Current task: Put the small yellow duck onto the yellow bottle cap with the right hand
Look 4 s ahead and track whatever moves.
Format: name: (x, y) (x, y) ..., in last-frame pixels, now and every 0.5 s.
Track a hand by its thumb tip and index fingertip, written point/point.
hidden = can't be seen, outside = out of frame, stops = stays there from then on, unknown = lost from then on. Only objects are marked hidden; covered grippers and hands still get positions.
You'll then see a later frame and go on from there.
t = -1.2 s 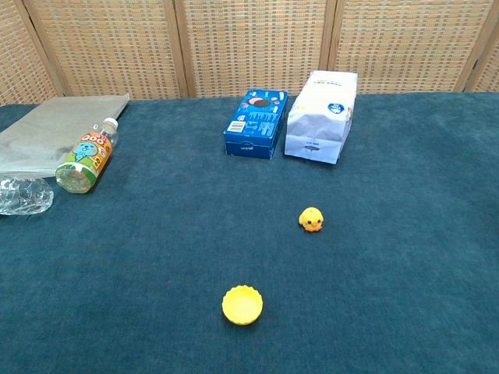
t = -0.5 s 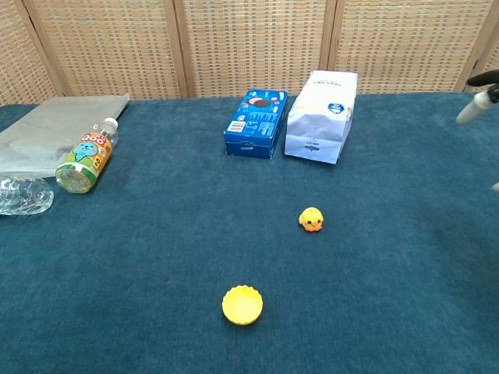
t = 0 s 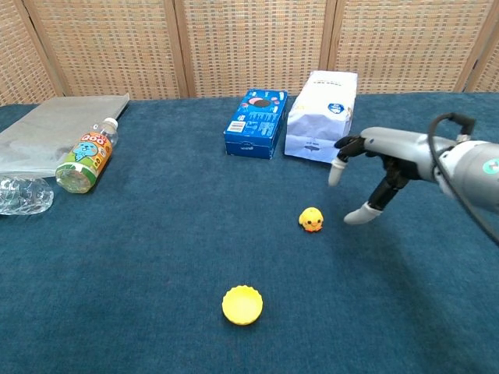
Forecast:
small yellow duck: (311, 220) (311, 220) (311, 219) (304, 220) (282, 241) (260, 280) (246, 296) (243, 306) (242, 303)
right robot hand: (346, 220)/(332, 184) (309, 224)/(302, 202) (313, 224)/(309, 206) (306, 226)/(300, 207) (288, 250)/(276, 227) (267, 291)/(252, 266) (252, 309)/(236, 282) (252, 324)/(228, 286) (263, 291)/(222, 231)

